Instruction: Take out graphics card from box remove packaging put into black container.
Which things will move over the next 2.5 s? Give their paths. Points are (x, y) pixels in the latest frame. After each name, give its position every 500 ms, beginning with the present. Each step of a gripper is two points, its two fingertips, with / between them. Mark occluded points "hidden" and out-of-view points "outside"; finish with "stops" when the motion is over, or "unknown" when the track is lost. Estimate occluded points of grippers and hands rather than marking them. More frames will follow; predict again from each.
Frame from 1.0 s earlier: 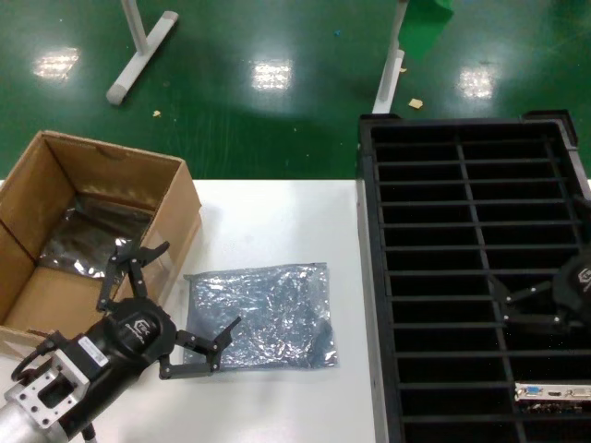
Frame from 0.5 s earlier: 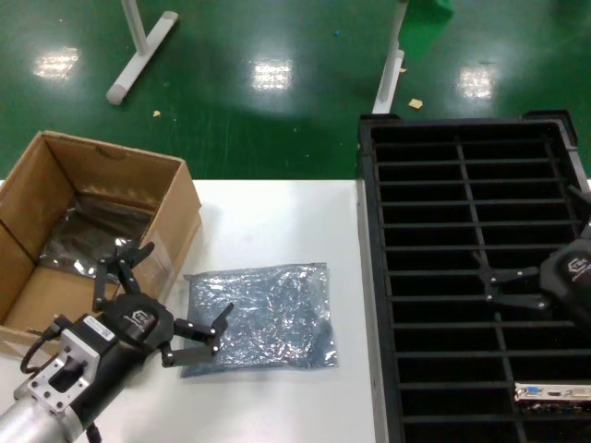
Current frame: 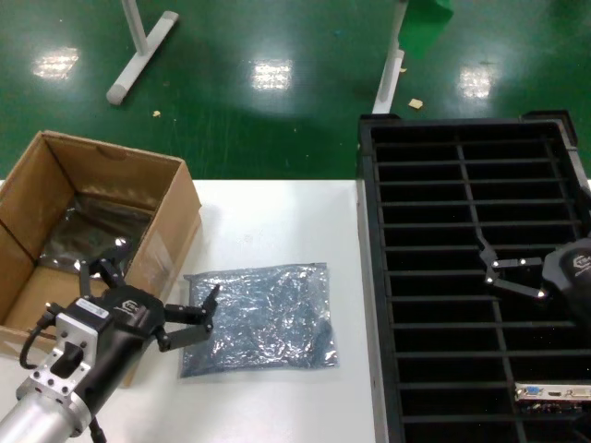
left gripper: (128, 244)/(218, 286) (102, 242)/(198, 264) (82, 238)/(182, 249) (81, 237)/(181, 248) stops
right gripper: (479, 235)/(583, 188) (497, 234)/(589, 207) (511, 241)/(589, 226) (513, 242)/(589, 228) stops

